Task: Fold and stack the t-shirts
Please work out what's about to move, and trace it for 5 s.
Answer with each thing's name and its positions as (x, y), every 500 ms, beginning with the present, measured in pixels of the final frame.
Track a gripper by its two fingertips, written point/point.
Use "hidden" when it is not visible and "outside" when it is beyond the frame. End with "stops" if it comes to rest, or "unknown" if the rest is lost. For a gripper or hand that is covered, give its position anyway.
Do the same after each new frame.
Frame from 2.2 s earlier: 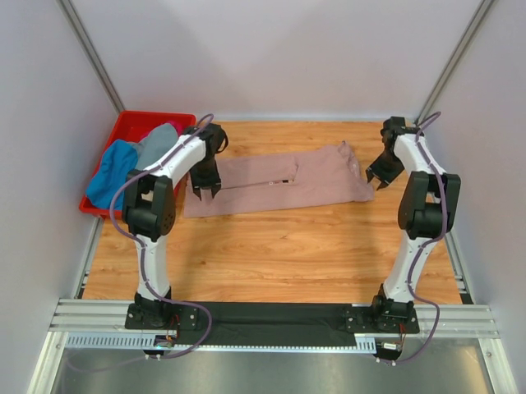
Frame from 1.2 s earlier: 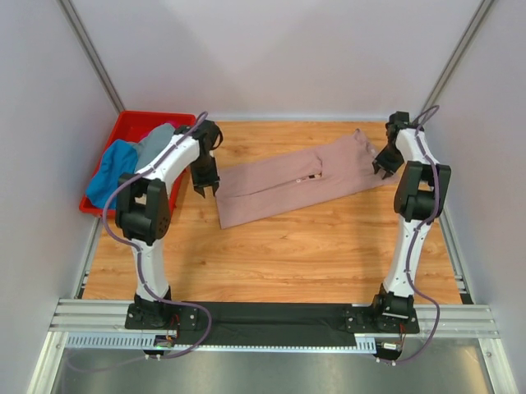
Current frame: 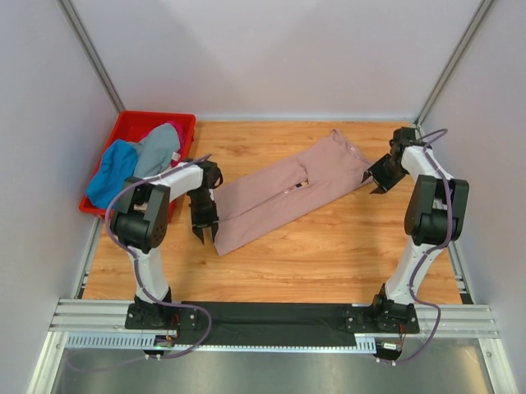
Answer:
dusty pink t-shirt: (289, 190) (288, 191) (295, 187) (297, 186) (297, 186) (297, 186) (297, 186) (297, 186) (296, 190) (295, 199) (294, 205)
robot's left gripper: (205, 243)/(213, 241) (213, 205)/(221, 203) (207, 195)/(216, 193) (213, 199)/(219, 198) (209, 225)/(209, 225) (203, 205)/(212, 204) (209, 197)/(221, 196) (209, 202)/(221, 202) (220, 214)/(220, 214) (223, 244)/(223, 244) (225, 246)/(232, 243)
robot's right gripper: (363, 183)/(371, 192) (365, 165)/(371, 173) (372, 141)/(379, 149) (369, 145)/(377, 155) (364, 168)/(373, 179) (355, 175)/(363, 187) (356, 177)/(364, 188) (352, 182)/(360, 193) (359, 163)/(366, 174) (360, 140)/(365, 148) (352, 132)/(352, 132)

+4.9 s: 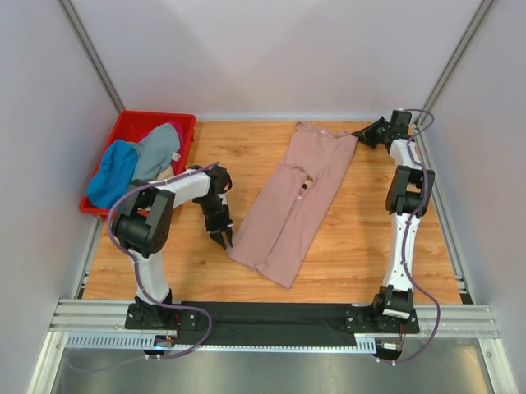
dusty pink t-shirt: (294, 205) (294, 203) (294, 203) (294, 203) (294, 203) (294, 203) (290, 211) (284, 220) (284, 220) (285, 216) (285, 215)
robot's left gripper: (227, 248)/(231, 246) (227, 232)/(236, 229) (234, 244)/(234, 244) (238, 266)/(238, 266) (228, 236)/(236, 235) (239, 250)/(240, 250) (232, 275)/(232, 275) (244, 215)/(250, 213) (268, 176)/(270, 175) (272, 173)/(275, 171) (234, 185)/(242, 183)
robot's right gripper: (354, 135)/(354, 135) (349, 120)/(352, 130) (358, 144)/(365, 156) (314, 177)/(324, 184) (301, 185)/(313, 190) (305, 183)/(317, 188) (302, 184)/(314, 188) (286, 147)/(291, 148) (280, 150)/(280, 151) (274, 136)/(275, 137) (294, 138)/(305, 144)

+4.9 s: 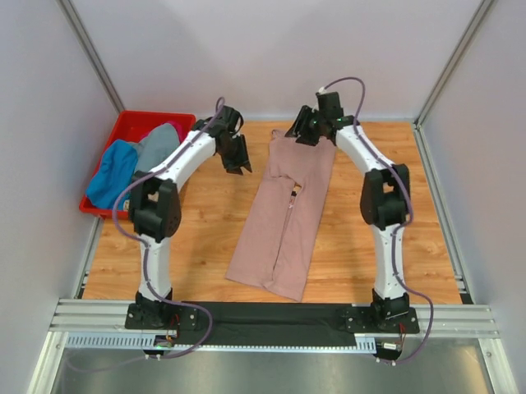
robot's left gripper: (244, 174)/(252, 172) (212, 262)/(221, 260) (216, 274)/(226, 272) (221, 274)/(230, 272) (220, 278)/(229, 276) (225, 276)/(225, 276) (221, 278)/(222, 278) (222, 272)/(232, 271) (228, 276)/(228, 276) (225, 282)/(225, 282) (223, 277)/(233, 275)
robot's right gripper: (287, 136)/(297, 140) (297, 249)/(314, 255) (291, 293)/(305, 299) (289, 297)/(302, 303) (294, 297)/(306, 303) (300, 299)/(303, 300) (306, 300)/(306, 300) (306, 299)/(306, 299) (305, 299)/(305, 299) (308, 299)/(308, 300) (303, 298)/(309, 301)

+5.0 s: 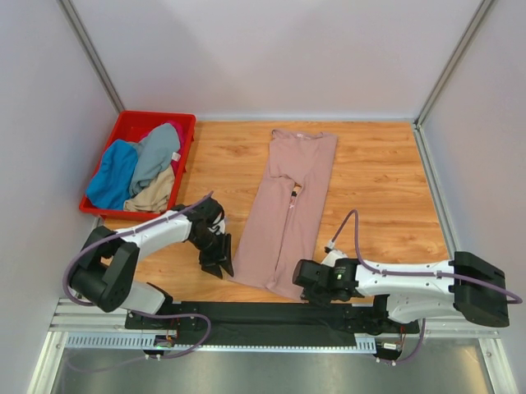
dusty pink t-shirt: (285, 215) (285, 215) (286, 214) (291, 201) (294, 191) (295, 182) stops
robot's left gripper: (223, 277)/(233, 275) (228, 279)/(228, 279) (230, 277)/(230, 277) (246, 242)/(246, 242) (262, 190)/(262, 190) (266, 173)/(266, 173) (267, 164)/(267, 164) (265, 158)/(269, 154) (242, 182)/(249, 178) (247, 207)/(252, 205) (251, 222)/(251, 222)
robot's right gripper: (303, 298)/(309, 301) (301, 298)/(301, 298) (304, 295)/(304, 295) (316, 265)/(316, 265) (328, 213)/(328, 213) (331, 193)/(331, 193) (330, 178)/(330, 178) (329, 171)/(333, 173) (323, 195)/(335, 201) (311, 224)/(320, 229) (320, 238)/(320, 238)

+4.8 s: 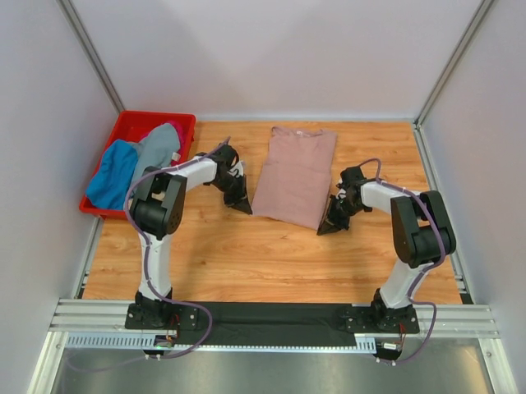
dusty pink t-shirt: (295, 177) (293, 181) (290, 184) (288, 187) (289, 190) (291, 193) (292, 195) (292, 197) (291, 193) (290, 182) (291, 176)
robot's left gripper: (252, 213)/(252, 213) (242, 229)/(248, 228) (242, 233)/(251, 230) (246, 234)/(247, 233) (242, 241)/(242, 241) (245, 236)/(252, 233) (252, 237)/(252, 237) (251, 238)/(251, 238) (252, 204)/(252, 204) (254, 158)/(254, 158) (261, 138)/(261, 138)
robot's right gripper: (318, 233)/(318, 233) (321, 239)/(327, 242) (316, 234)/(324, 240) (316, 237)/(318, 239) (320, 241)/(320, 241) (323, 246)/(323, 246) (324, 246)/(324, 246) (331, 244)/(331, 244) (335, 214)/(335, 214) (332, 167)/(332, 167) (331, 146)/(331, 146)

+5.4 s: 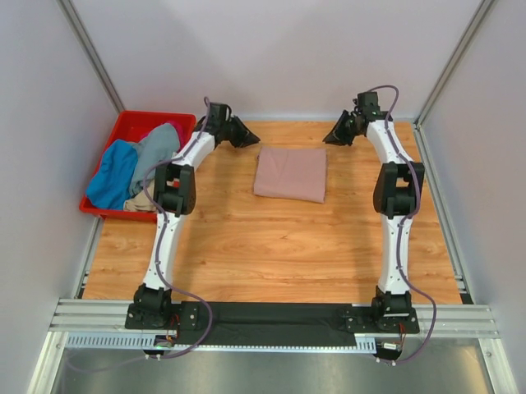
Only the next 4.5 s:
robot's left gripper: (258, 140)/(259, 139) (245, 161)/(249, 158) (254, 191)/(259, 189) (255, 194)/(259, 193) (252, 192)/(252, 192) (245, 203)/(249, 202) (248, 160)/(252, 158) (264, 168)/(266, 166) (264, 161)/(264, 161) (246, 169)/(251, 166)
robot's right gripper: (326, 140)/(327, 142) (331, 160)/(338, 167) (321, 195)/(328, 200) (315, 200)/(319, 203) (319, 203)/(319, 203) (321, 210)/(323, 211) (321, 189)/(331, 193) (322, 186)/(327, 188) (325, 190)/(325, 190) (322, 181)/(334, 189)

